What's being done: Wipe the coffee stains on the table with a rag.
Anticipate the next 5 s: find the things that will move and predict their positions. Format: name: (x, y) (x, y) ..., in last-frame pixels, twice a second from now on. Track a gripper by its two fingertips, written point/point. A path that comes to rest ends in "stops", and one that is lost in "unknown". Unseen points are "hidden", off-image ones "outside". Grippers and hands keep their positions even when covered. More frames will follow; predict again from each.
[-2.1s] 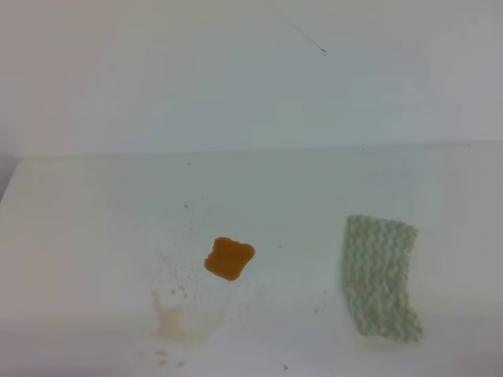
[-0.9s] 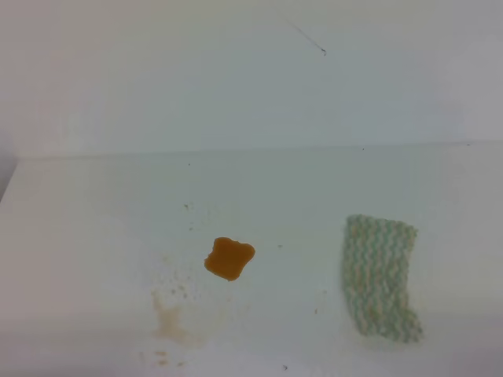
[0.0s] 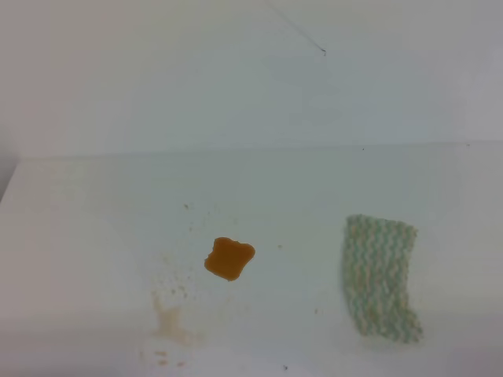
robot's right gripper: outside outside outside outside outside (442, 171)/(448, 169) (387, 205)/(409, 196) (366, 244)/(392, 231) (362, 258)/(387, 241) (371, 262)/(381, 255) (353, 247)/(354, 246)

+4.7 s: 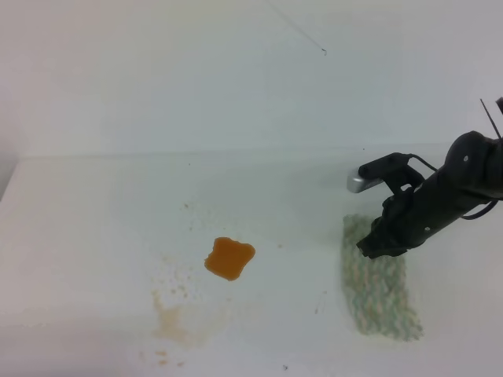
green and white patterned rag: (378, 278) (369, 282) (362, 285) (362, 285) (362, 284) (329, 272) (287, 256) (268, 256) (255, 267) (264, 268) (249, 273)
robot's right gripper: (372, 259)/(375, 257) (327, 232)/(327, 232) (319, 229)/(330, 216) (330, 249)/(358, 222) (335, 261)/(356, 241) (328, 244)/(328, 243) (264, 204)/(265, 203) (233, 228)/(233, 228) (216, 251)/(216, 250) (233, 241)/(233, 240) (229, 238)/(229, 238)

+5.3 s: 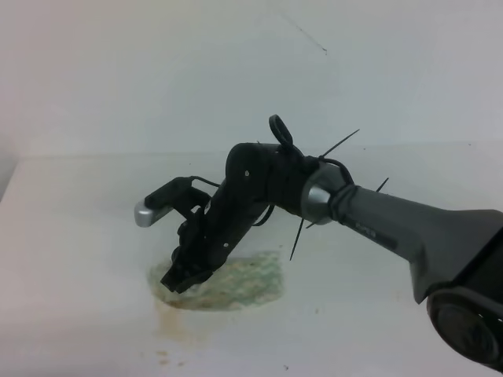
green and white patterned rag: (220, 282) (286, 263) (322, 248) (330, 261) stops
robot's right gripper: (201, 259)/(201, 259) (286, 199)/(287, 199) (332, 192)/(333, 191) (348, 215)/(353, 212) (331, 188)/(379, 165) (437, 112)/(448, 104) outside outside outside outside outside

